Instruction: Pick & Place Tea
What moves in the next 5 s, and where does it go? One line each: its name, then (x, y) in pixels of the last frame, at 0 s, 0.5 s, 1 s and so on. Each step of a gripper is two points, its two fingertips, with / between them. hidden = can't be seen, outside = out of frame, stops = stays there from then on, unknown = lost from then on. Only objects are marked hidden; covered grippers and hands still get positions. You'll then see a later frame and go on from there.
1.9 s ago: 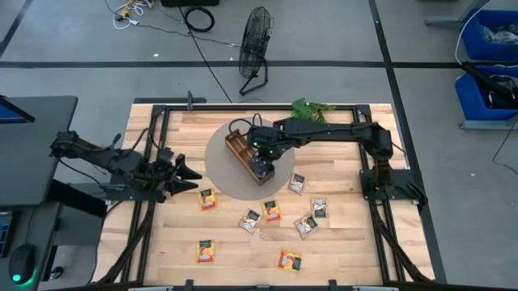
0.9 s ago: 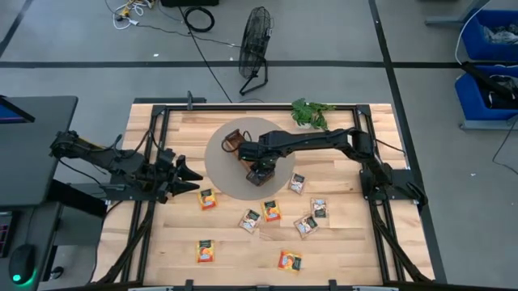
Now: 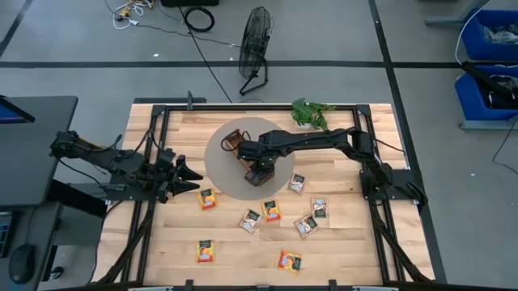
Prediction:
robot's right gripper: (259, 173)/(262, 169) (250, 171)/(256, 164) (241, 176)/(245, 168) (239, 195)/(243, 187) (224, 200)/(229, 192) (211, 176)/(212, 169) (252, 157)/(253, 152) (301, 187)/(305, 184) (318, 202)/(322, 196) (323, 200)/(327, 194) (324, 202)/(328, 196)

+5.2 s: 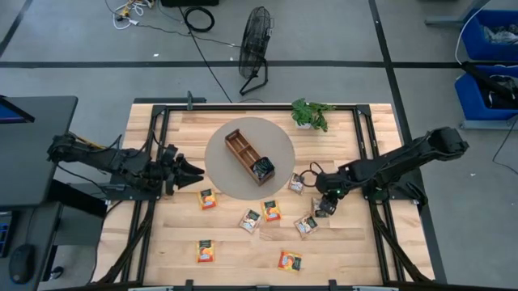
beige tea packet: (319, 208) (318, 205) (311, 202) (295, 203) (287, 198) (287, 199) (286, 200) (286, 200) (285, 197) (283, 194) (272, 201)
robot's left gripper: (204, 172)/(203, 178) (205, 169)/(204, 174) (205, 169)/(204, 174) (205, 169)/(205, 174) (219, 177)/(218, 185) (244, 173)/(243, 183) (268, 180)/(264, 191) (280, 185)/(275, 196) (279, 188)/(276, 195) (277, 188)/(277, 188) (264, 198)/(264, 198)
robot's right gripper: (323, 204)/(327, 198) (323, 201)/(325, 199) (317, 202)/(317, 202) (295, 208)/(295, 208) (287, 199)/(287, 199) (287, 205)/(287, 205) (287, 206)/(287, 206) (287, 206)/(287, 206) (285, 200)/(285, 200) stops

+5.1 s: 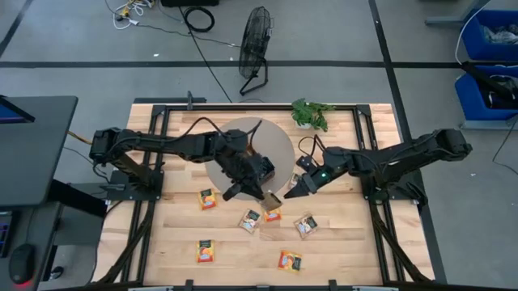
beige tea packet: (270, 202) (263, 201) (265, 196) (266, 190) (266, 189) (267, 188) (280, 175) (282, 164) (266, 151) (254, 143) (253, 145)
robot's left gripper: (263, 198)/(263, 199) (258, 198)/(258, 198) (260, 187)/(260, 187) (262, 186)/(262, 186) (262, 185)/(262, 185) (263, 183)/(263, 184) (258, 163)/(257, 166) (235, 155)/(234, 158) (210, 149)/(209, 152) (194, 146)/(193, 149) (195, 143)/(194, 146)
robot's right gripper: (284, 198)/(285, 198) (284, 186)/(284, 185) (278, 179)/(279, 174) (273, 185)/(274, 179) (274, 186)/(274, 183) (274, 184)/(274, 184) (290, 172)/(290, 172) (291, 165)/(291, 165) (273, 144)/(273, 144) (255, 142)/(255, 142) (253, 145)/(253, 145)

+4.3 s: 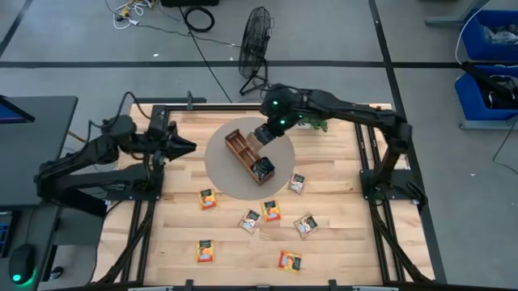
robot's right gripper: (258, 140)/(258, 140) (253, 147)/(253, 147) (254, 146)/(254, 146) (255, 146)/(255, 146) (258, 149)/(258, 149) (258, 148)/(258, 148) (258, 148)/(262, 144) (259, 148)/(264, 141) (257, 163)/(258, 158) (242, 161)/(242, 155) (246, 147)/(247, 141)

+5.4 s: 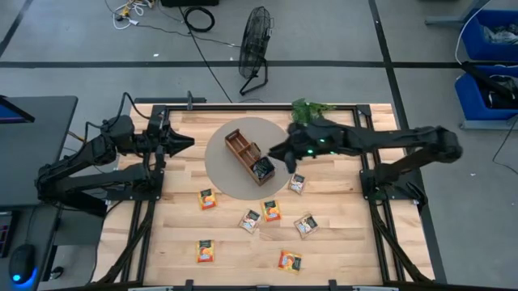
beige tea packet: (297, 184) (297, 184) (297, 184) (297, 184) (297, 184) (297, 184) (297, 187) (291, 176) (283, 163) (275, 150) (268, 140)
robot's left gripper: (195, 140)/(195, 143) (195, 141)/(195, 143) (195, 143)/(195, 145) (195, 143)/(195, 145) (195, 142)/(195, 144) (195, 141)/(195, 143) (195, 141)/(195, 143) (195, 141)/(195, 143) (200, 140)/(201, 142) (222, 141)/(222, 143) (242, 145)/(243, 147)
robot's right gripper: (268, 155)/(269, 150) (302, 170)/(305, 167) (305, 174)/(309, 169) (301, 181)/(307, 172) (301, 182)/(305, 174) (303, 183)/(305, 179) (301, 183)/(301, 183) (294, 171)/(294, 171) (281, 145)/(281, 145) (276, 137)/(276, 137) (274, 136)/(274, 136)

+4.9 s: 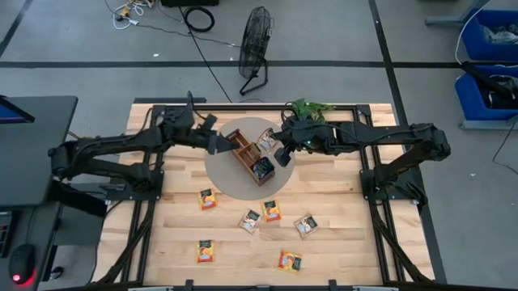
robot's left gripper: (239, 145)/(240, 146) (254, 142)/(256, 143) (258, 145)/(260, 147) (259, 146)/(259, 146) (258, 149)/(258, 149) (258, 152)/(258, 152) (258, 152)/(258, 152) (257, 153)/(257, 153) (257, 152)/(256, 153) (240, 135)/(241, 137) (220, 120)/(220, 123)
robot's right gripper: (274, 136)/(274, 136) (273, 136)/(273, 136) (273, 136)/(273, 136) (272, 139)/(272, 139) (274, 137)/(276, 135) (277, 137)/(281, 133) (271, 144)/(275, 140) (271, 144)/(272, 143) (272, 144)/(272, 144) (273, 139)/(273, 139) (265, 141)/(265, 141)

